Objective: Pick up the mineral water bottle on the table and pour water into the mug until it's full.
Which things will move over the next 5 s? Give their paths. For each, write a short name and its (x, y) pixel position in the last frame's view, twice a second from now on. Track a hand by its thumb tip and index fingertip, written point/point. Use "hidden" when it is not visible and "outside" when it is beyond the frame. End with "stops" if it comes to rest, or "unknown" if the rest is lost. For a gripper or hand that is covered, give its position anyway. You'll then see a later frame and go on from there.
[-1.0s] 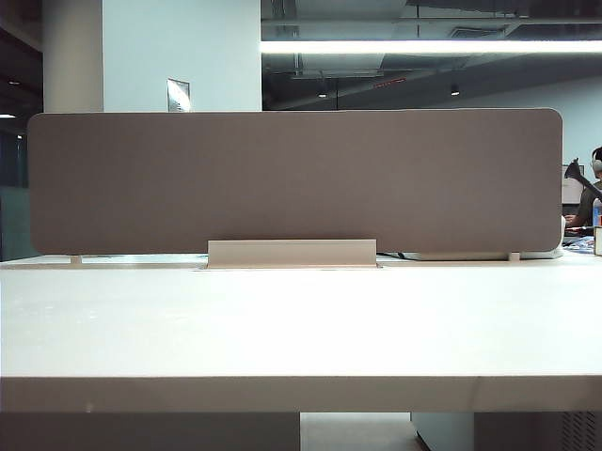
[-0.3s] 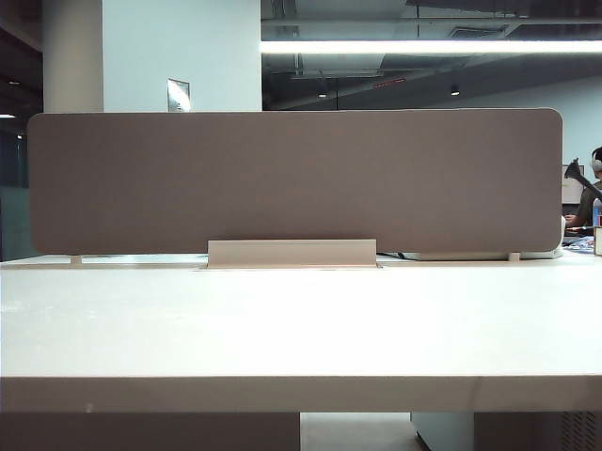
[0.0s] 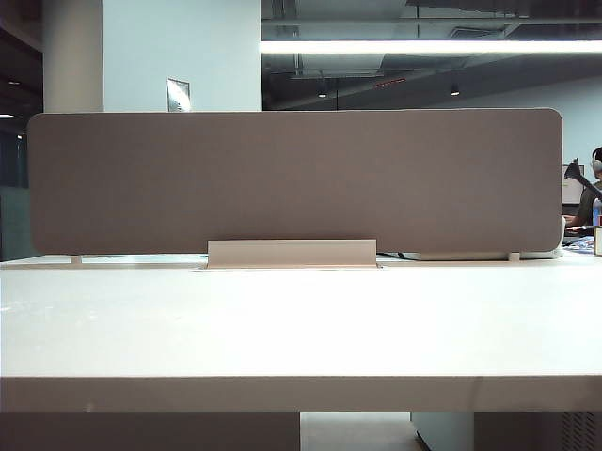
clear gray mug with handle: hidden hidden (128, 155) (176, 219) (214, 272) stops
mineral water bottle with red and white label: hidden hidden (39, 101) (230, 165) (386, 216) stops
hand on the left: outside outside (103, 98)/(79, 116) (140, 179)/(117, 205) (148, 190)/(129, 221) outside outside outside outside outside outside

